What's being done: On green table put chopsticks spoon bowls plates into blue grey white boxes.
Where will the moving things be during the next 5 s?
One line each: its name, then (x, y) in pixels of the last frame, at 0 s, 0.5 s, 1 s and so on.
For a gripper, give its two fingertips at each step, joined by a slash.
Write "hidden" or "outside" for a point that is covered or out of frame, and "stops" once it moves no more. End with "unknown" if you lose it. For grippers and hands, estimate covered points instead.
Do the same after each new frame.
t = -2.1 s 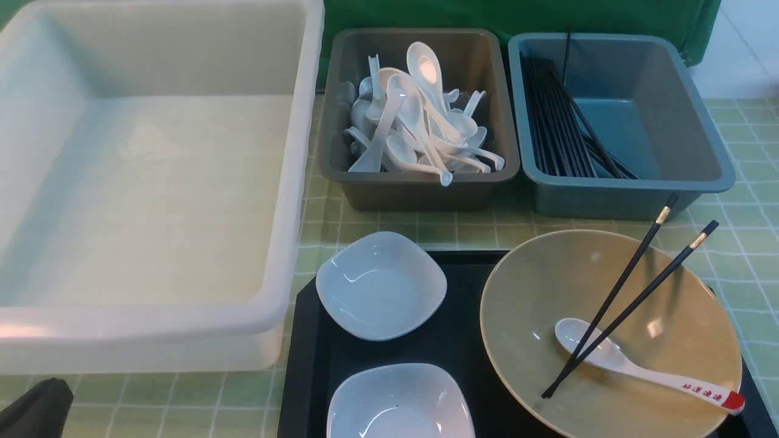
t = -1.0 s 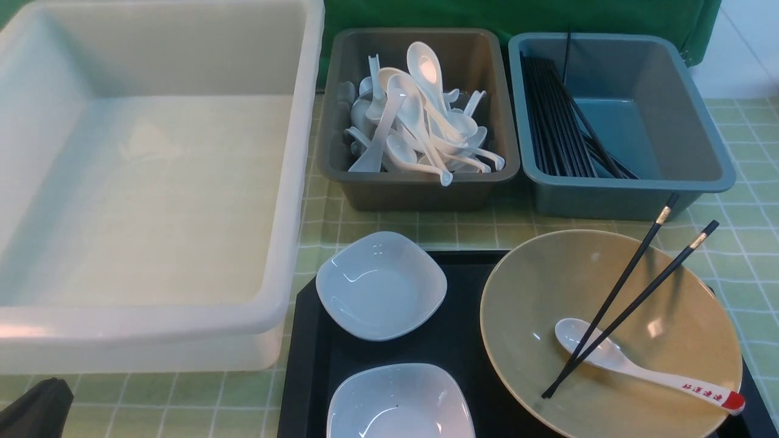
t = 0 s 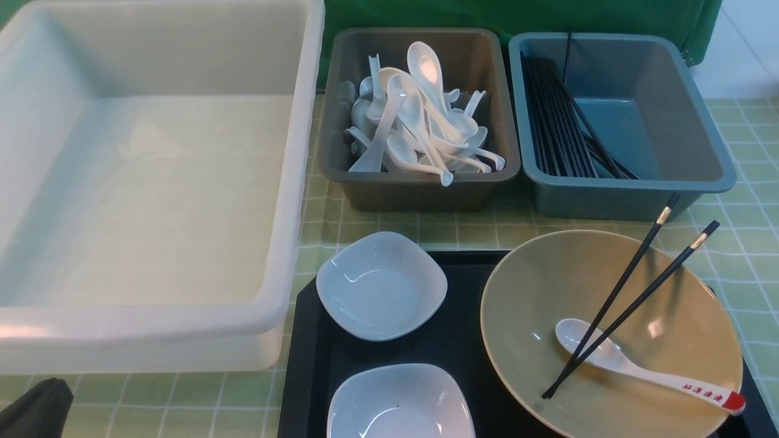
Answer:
black chopstick with gold band: (612, 296) (612, 296) (612, 296) (612, 296) (612, 296) (612, 296) (612, 296) (612, 296) (612, 296) (612, 296) (632, 303)
robot's left gripper: (56, 391)/(56, 391) (17, 329)/(17, 329) outside outside (49, 200)/(49, 200) (216, 248)/(216, 248) (311, 245)/(311, 245) (304, 271)/(304, 271) (283, 266)/(283, 266) stops
robot's right gripper: outside outside outside outside outside (754, 229)/outside (662, 222)/(687, 209) (627, 271)/(685, 267) (608, 252)/(659, 291) (595, 259)/(635, 287) (620, 261)/(625, 263)

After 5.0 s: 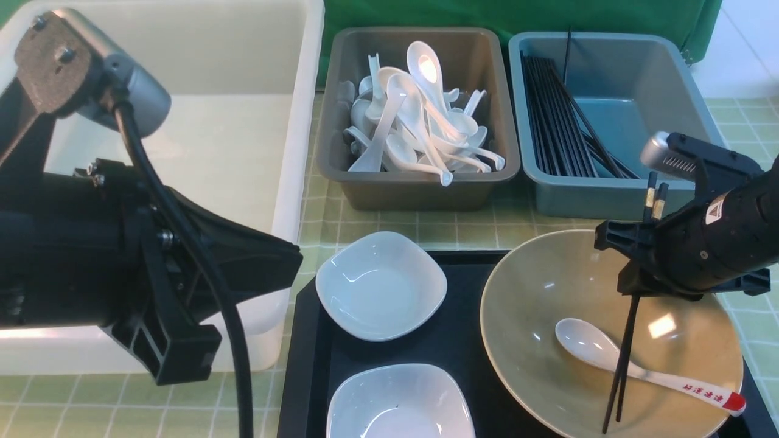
black chopstick with gold band: (632, 303) (636, 288) (604, 241) (566, 185) (545, 119) (581, 112) (630, 138) (640, 145) stops
black chopstick with gold band: (638, 303) (640, 288) (606, 241) (568, 186) (548, 120) (589, 115) (636, 138) (645, 144) stops
white spoon with red tip: (640, 365) (641, 367) (641, 367) (641, 367) (641, 367) (642, 364) (643, 364) (643, 364) (643, 364) (643, 364) (564, 240)
robot's left gripper: (285, 265)/(285, 265) (286, 254)/(287, 254) (290, 253)/(291, 253) (291, 253)/(291, 253) (291, 244)/(291, 244) (292, 242)/(292, 242) (292, 240)/(292, 240) (288, 225)/(289, 225) (238, 267)/(239, 267) (226, 273)/(226, 273) (226, 273)/(226, 273)
robot's right gripper: (620, 261)/(625, 263) (622, 240)/(628, 241) (575, 180)/(581, 181) (568, 126)/(572, 129) (570, 62)/(572, 66) (618, 50)/(625, 58) (592, 66)/(622, 84) outside (590, 177)/(620, 145) (648, 365)/(666, 323) (643, 351)/(648, 341)

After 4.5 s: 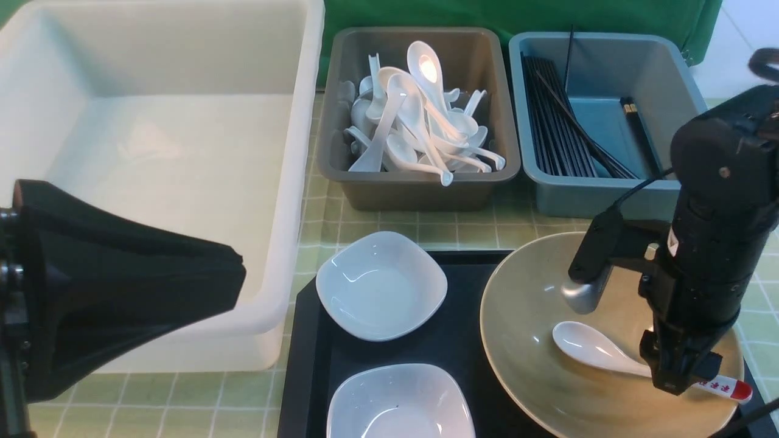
white spoon with red tip: (643, 364) (564, 240) (484, 115) (427, 68) (418, 91) (411, 109) stops
large tan bowl: (611, 339) (611, 339) (611, 339) (611, 339) (611, 339) (610, 337) (603, 327) (597, 317) (436, 252) (172, 152) (168, 202)
robot's left gripper: (226, 273)/(226, 273) (226, 273)/(226, 273) (224, 248)/(225, 248) (224, 228)/(224, 228) (259, 233)/(259, 233) (366, 201)/(388, 204) (472, 248)/(529, 273) (524, 281)/(525, 282) (376, 42)/(377, 42) (32, 135)/(33, 134) (85, 225)/(87, 224)
robot's right gripper: (648, 365)/(666, 323) (643, 351)/(648, 341) (491, 121)/(501, 117) (422, 69)/(441, 72) (485, 49)/(528, 44) (686, 29)/(720, 12) (737, 319)/(738, 316) (744, 316)/(745, 313) (732, 297)/(733, 293) (647, 239)/(649, 234) (646, 243)/(648, 237)

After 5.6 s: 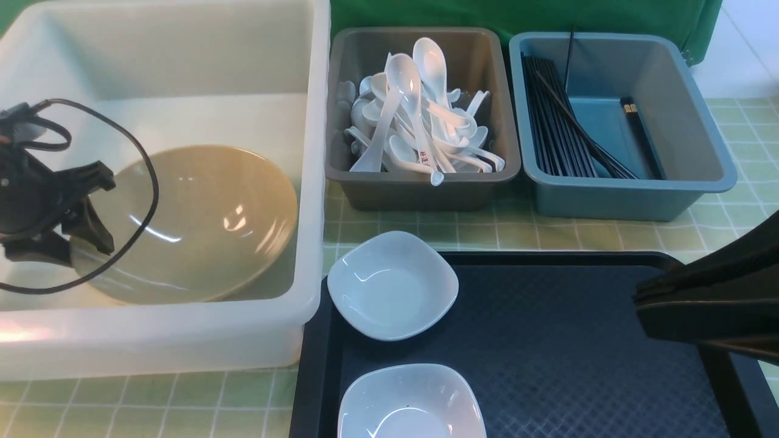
large tan bowl: (184, 225) (183, 226) (182, 226) (172, 228) (159, 229) stops
small white square dish: (411, 419) (411, 419) (411, 419) (411, 419) (411, 419) (413, 421) (416, 426) (430, 417) (419, 339) (218, 123) (6, 109)
large white plastic tub: (158, 181) (158, 181) (158, 181) (151, 181) (142, 182) stops
robot's left gripper: (83, 252)/(106, 242) (48, 190)/(114, 165) (342, 203)/(382, 216) (336, 251)/(336, 251) (314, 248)/(314, 248) (393, 341)/(401, 354) (388, 367)/(403, 403) (392, 419)/(395, 426) (434, 309)/(435, 310) (89, 72)/(91, 73) outside
robot's right gripper: (647, 259)/(648, 253) (647, 263)/(648, 257) (647, 264)/(648, 257) (648, 279)/(649, 272) (648, 280)/(650, 272) (649, 286)/(650, 276) (650, 297)/(652, 285) (651, 307)/(653, 293) (648, 301)/(650, 286) (614, 205)/(617, 188) (517, 207)/(517, 196)

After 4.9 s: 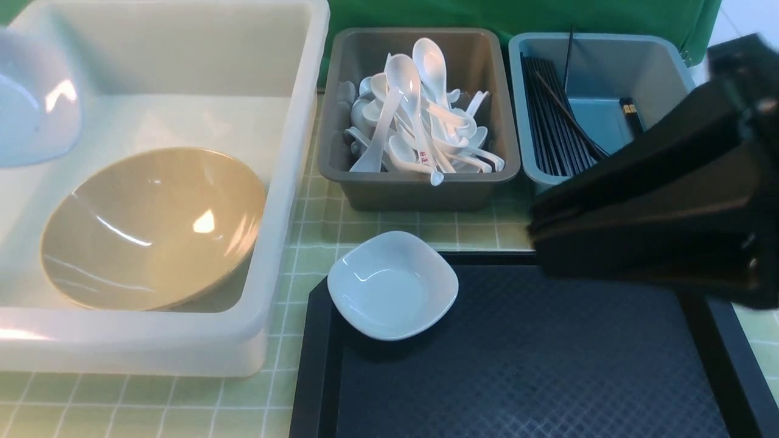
small white square dish: (10, 97) (0, 159) (0, 220) (0, 244) (0, 258) (0, 260) (0, 260) hidden hidden hidden hidden
small white square dish: (392, 286) (392, 286) (392, 286) (392, 286) (392, 286) (392, 286) (392, 286) (392, 286) (392, 286) (399, 290) (412, 276)
black serving tray: (537, 374) (537, 374) (537, 374) (537, 374) (537, 374) (537, 374) (537, 374) (537, 374) (537, 374) (544, 378) (554, 384)
robot's left gripper: outside outside outside outside outside outside (271, 118)/(310, 131) (360, 248)/(384, 280) (355, 231)/(384, 257) (356, 263)/(378, 282) (371, 264)/(376, 267)
robot's right gripper: (537, 183)/(538, 165) (486, 225)/(486, 222) (479, 234)/(480, 230) (479, 234)/(480, 230) (479, 234)/(480, 229) (479, 234)/(480, 226) (586, 226)/(587, 217) (656, 241)/(657, 229) (659, 250)/(660, 236) stops

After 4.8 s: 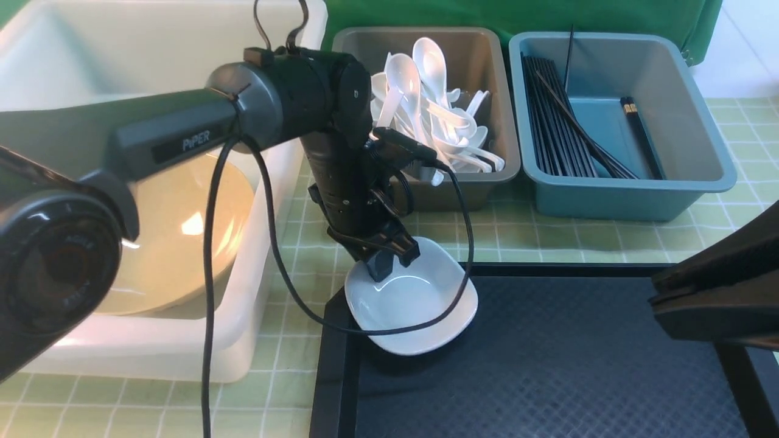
small white square dish: (410, 296) (414, 247) (342, 102) hidden (0, 224) (0, 243) (1, 254) stops
robot's left gripper: (374, 269)/(379, 273) (388, 202)/(390, 203) (168, 68)/(170, 68) outside outside outside outside outside (200, 82)/(201, 82) (81, 387)/(81, 387) outside
robot's right gripper: (659, 252)/(661, 234) (658, 251)/(660, 231) (609, 206)/(614, 188) (555, 208)/(560, 190) (554, 210)/(559, 190) (555, 219)/(561, 197) (555, 219)/(561, 196) (546, 165)/(556, 143) (626, 68)/(643, 60) outside outside

